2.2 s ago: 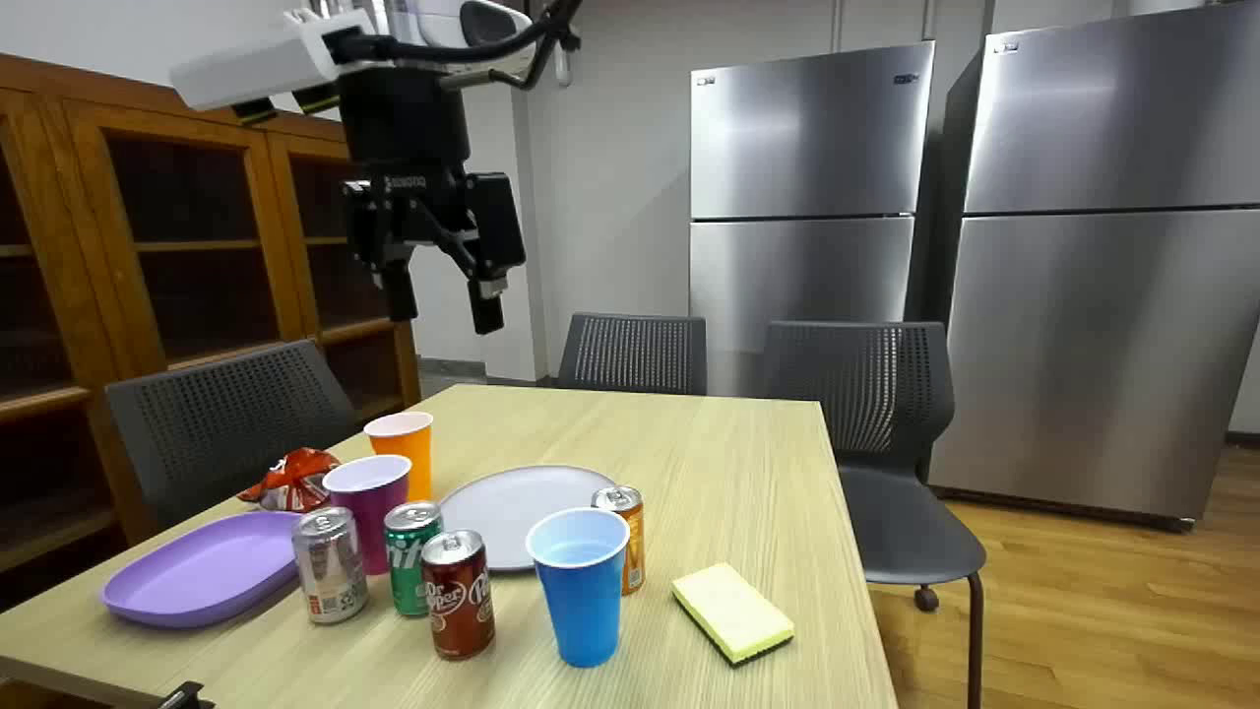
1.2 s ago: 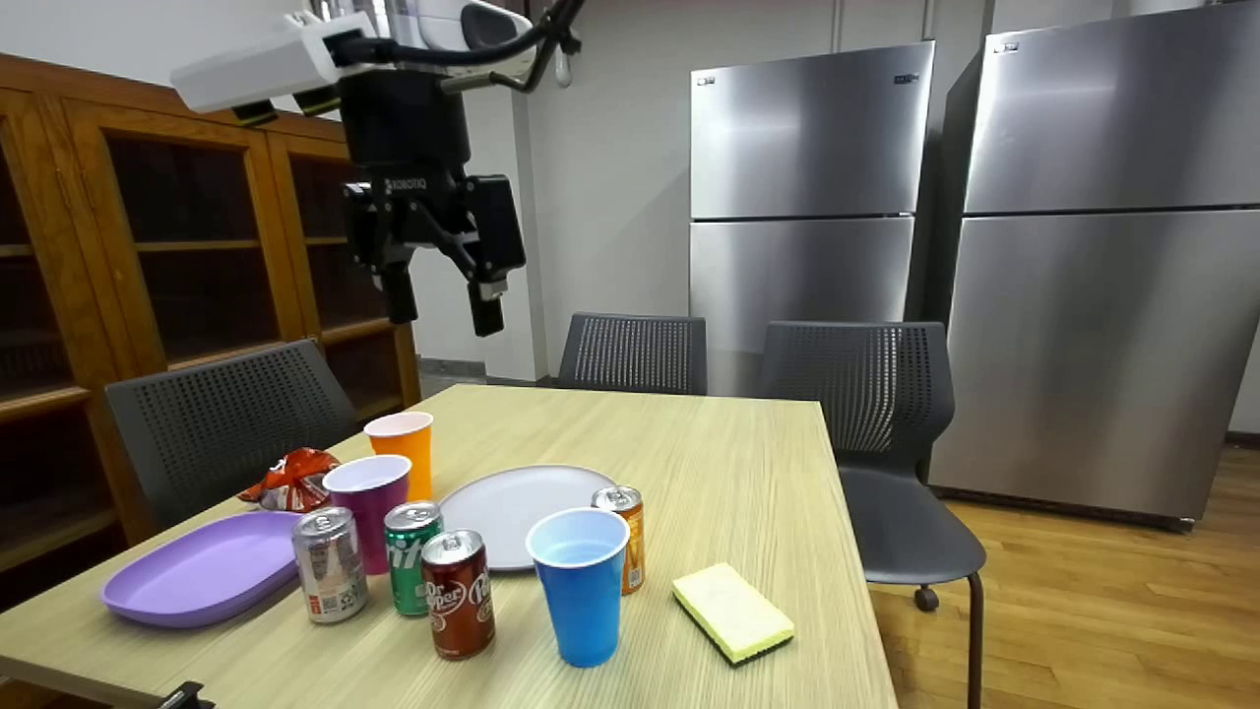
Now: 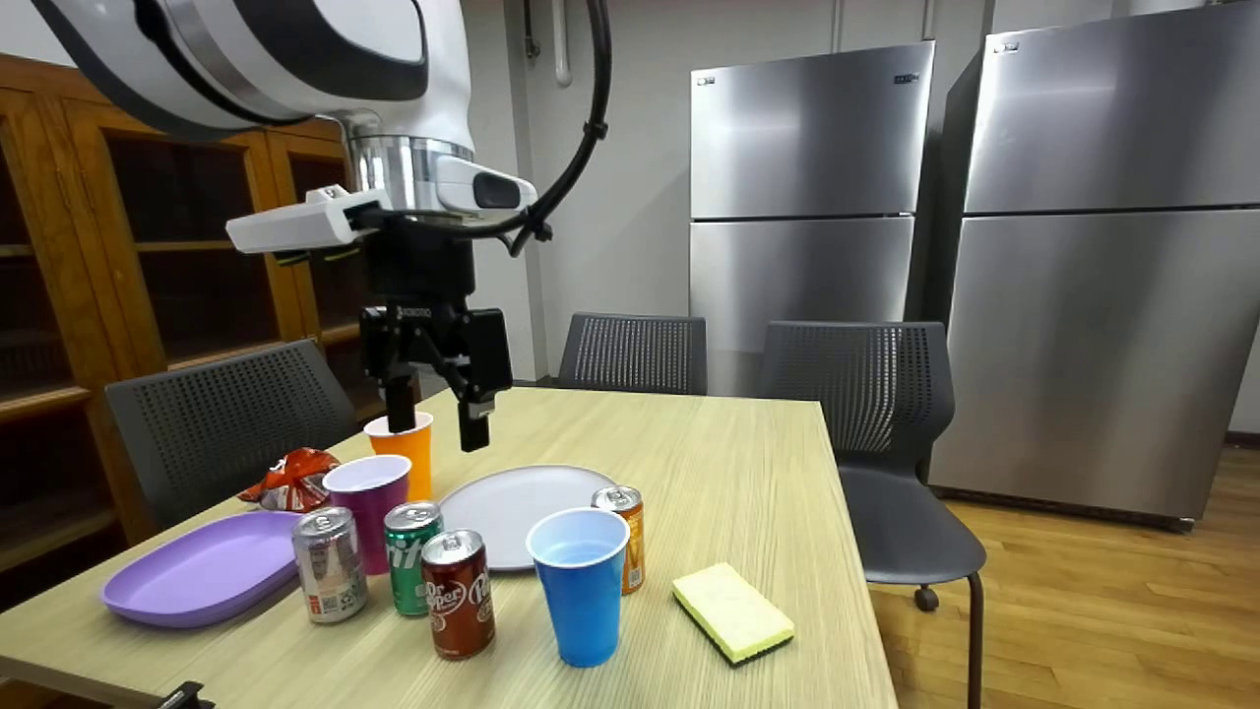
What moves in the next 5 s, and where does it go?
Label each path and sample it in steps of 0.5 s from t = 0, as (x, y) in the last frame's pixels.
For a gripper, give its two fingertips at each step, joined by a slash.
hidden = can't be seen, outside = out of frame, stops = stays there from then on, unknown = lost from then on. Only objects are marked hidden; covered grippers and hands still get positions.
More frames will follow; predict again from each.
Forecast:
dark red Dr Pepper can: (459, 595) (459, 595) (459, 595) (459, 595) (459, 595) (459, 595) (459, 595) (459, 596) (456, 598) (440, 574) (420, 507)
gripper: (478, 445)/(405, 431) (476, 481)/(407, 465) (472, 520)/(407, 501) (477, 556)/(416, 535) (463, 580)/(410, 556) (469, 582)/(422, 556) (479, 577)/(442, 554) (478, 579)/(447, 561) (475, 587)/(446, 567) (467, 559)/(437, 539) (453, 491)/(423, 476)

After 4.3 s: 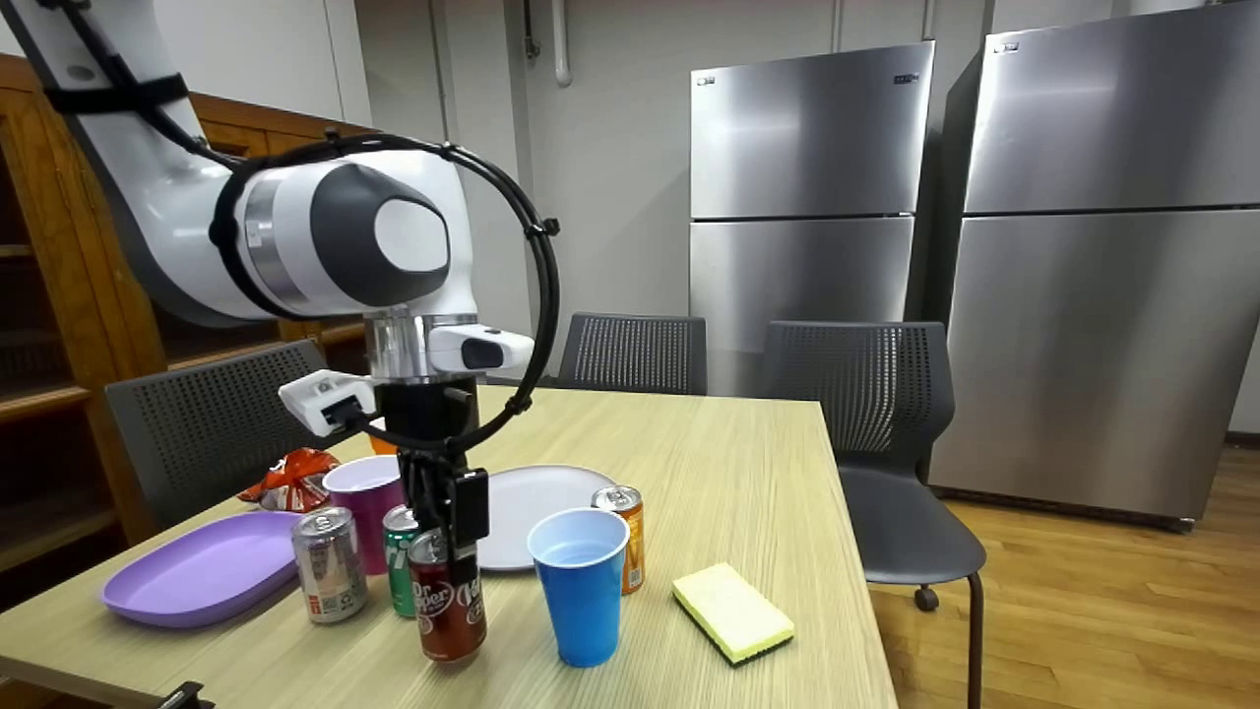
dark red Dr Pepper can: (447, 597) (427, 530) (407, 462) (371, 413) (298, 401) (213, 396) (195, 416) (181, 437) (180, 458) (188, 479) (201, 492)
gripper: (464, 579)/(435, 558) (462, 516)/(432, 499) (432, 438)/(403, 425) (393, 391)/(363, 381) (317, 382)/(283, 374) (234, 373)/(194, 369) (180, 387)/(140, 384) (188, 410)/(152, 407) (196, 438)/(163, 435) (206, 458)/(175, 454) (218, 472)/(191, 467)

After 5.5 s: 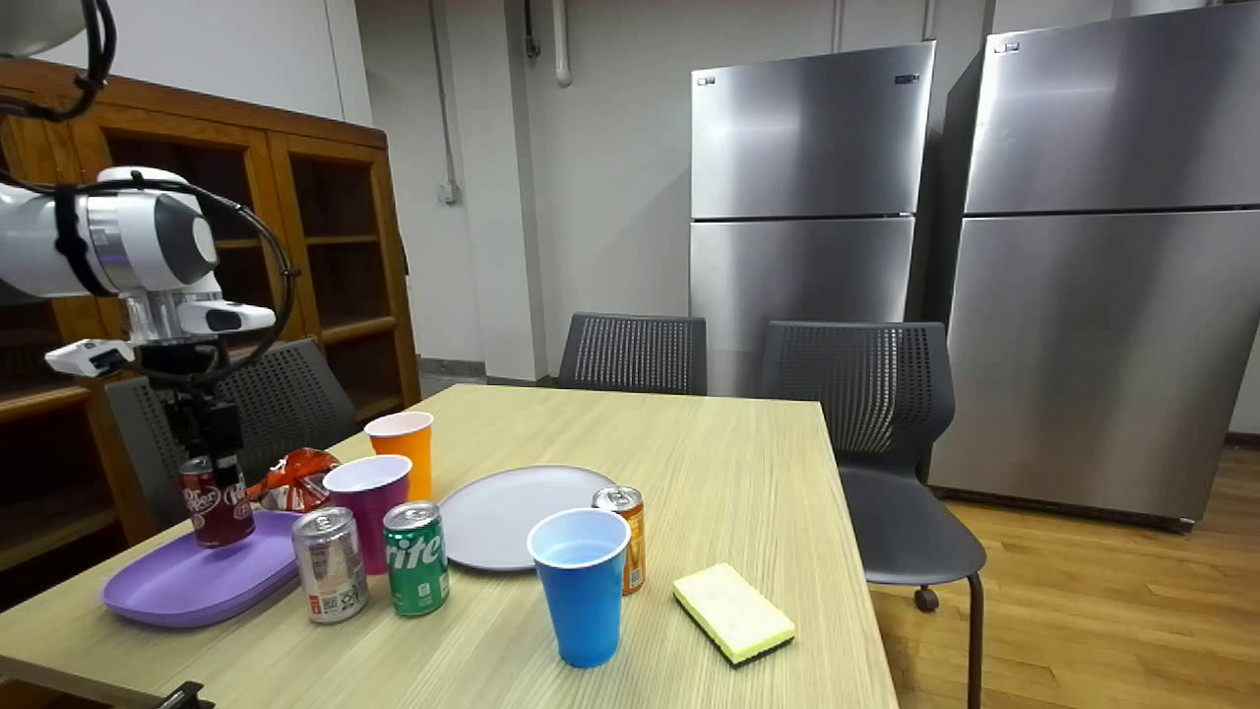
gripper: (231, 482)/(208, 476) (235, 487)/(213, 480) (239, 477)/(209, 467) (239, 444)/(208, 435) (245, 410)/(195, 408) (258, 393)/(181, 403) (265, 395)/(178, 410) (265, 399)/(178, 415) (291, 434)/(208, 445) (326, 464)/(246, 473) (347, 492)/(267, 501)

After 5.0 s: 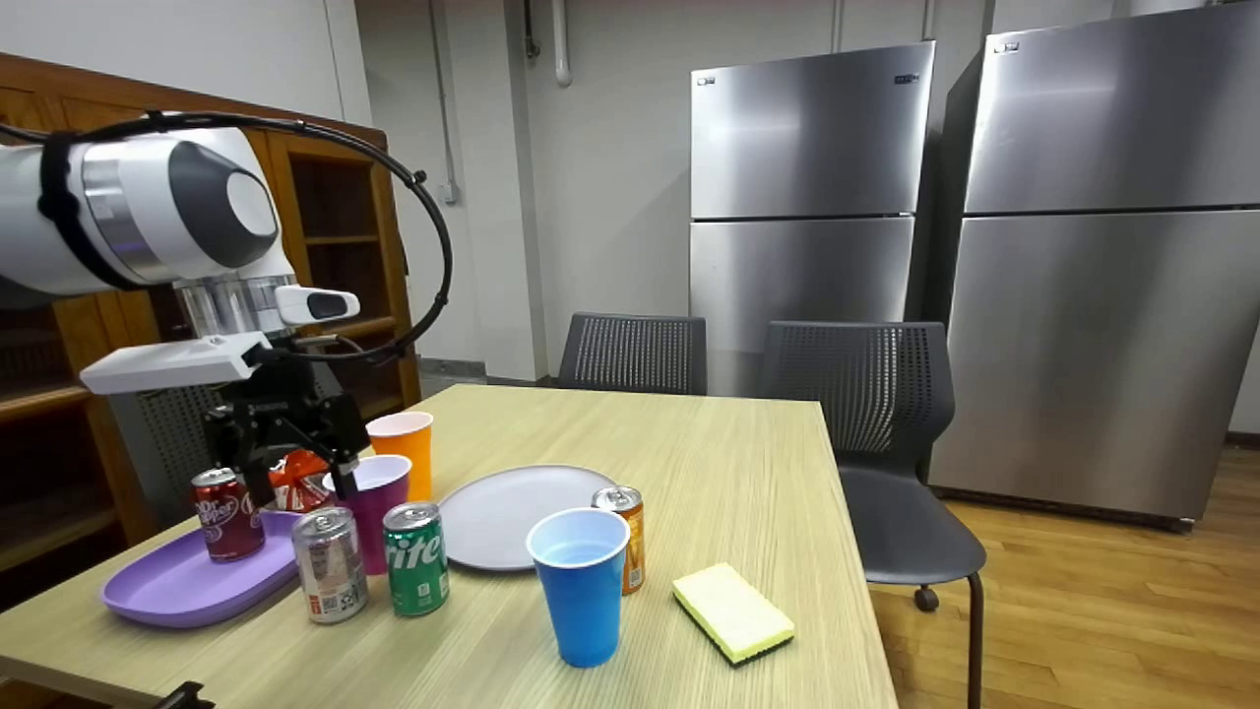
silver Diet Coke can: (331, 565) (331, 565) (331, 565) (331, 565) (327, 565) (316, 559) (301, 522) (272, 502) (259, 488) (254, 489) (252, 496)
gripper: (347, 492)/(267, 501) (353, 528)/(273, 534) (360, 537)/(284, 541) (369, 537)/(297, 541) (360, 546)/(311, 549) (349, 540)/(299, 544) (334, 501)/(282, 507) (307, 482)/(253, 488) (292, 469)/(237, 475) stops

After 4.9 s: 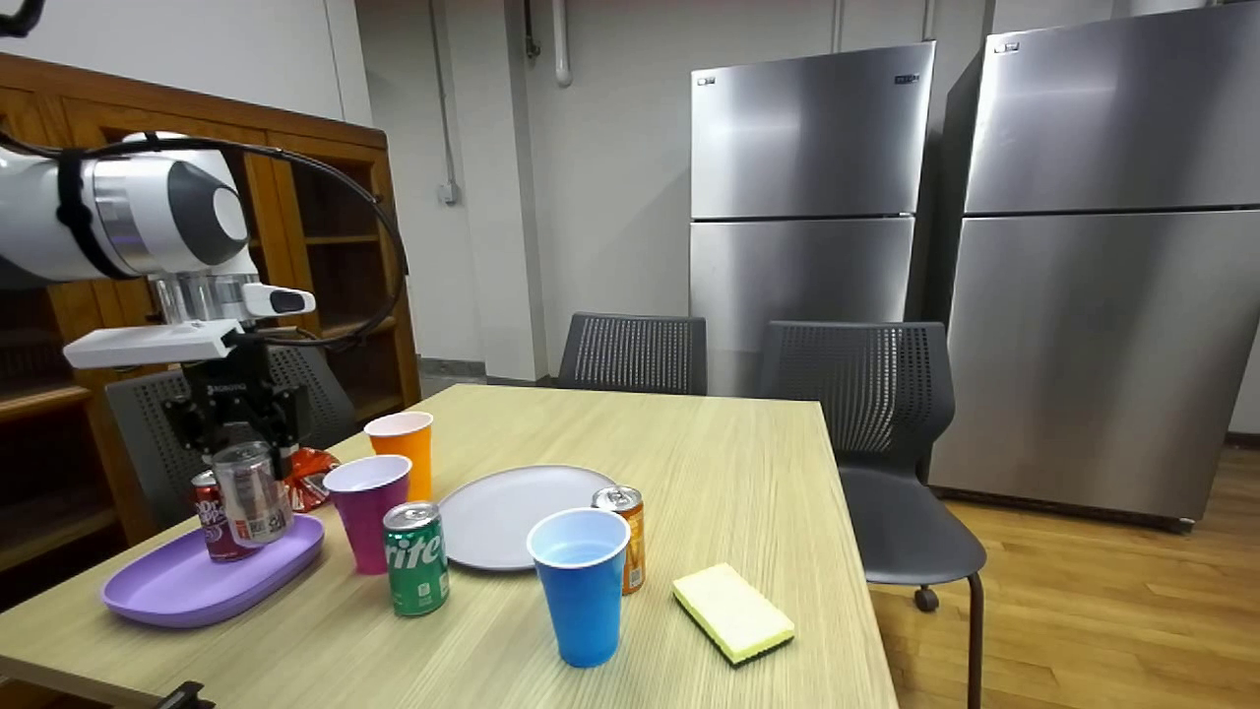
silver Diet Coke can: (252, 494) (255, 504) (262, 510) (268, 515) stops
gripper: (285, 475)/(233, 481) (286, 487)/(235, 493) (293, 494)/(243, 500) (301, 497)/(252, 502) (303, 500)/(254, 505) (317, 489)/(246, 497) (322, 475)/(251, 481) (325, 438)/(255, 443) (346, 403)/(277, 405) (395, 393)/(322, 395) (432, 421)/(353, 422)

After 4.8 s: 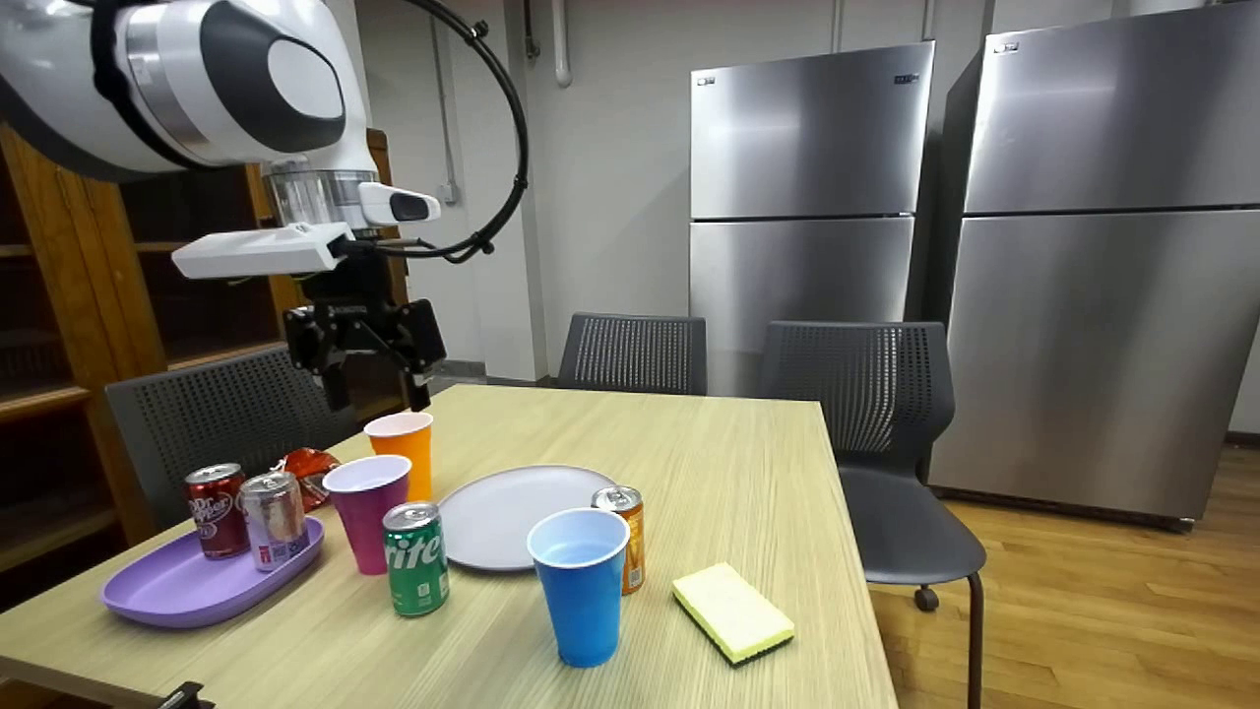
green Sprite can: (415, 559) (415, 559) (415, 559) (415, 559) (415, 559) (415, 559) (415, 559) (415, 559) (410, 561) (380, 556) (331, 528)
gripper: (421, 406)/(343, 408) (445, 442)/(362, 443) (453, 480)/(366, 478) (447, 509)/(357, 508) (443, 519)/(353, 522) (452, 521)/(367, 528) (456, 524)/(373, 531) (448, 534)/(380, 540) (440, 538)/(383, 543) (412, 533)/(350, 542) (366, 501)/(301, 514)

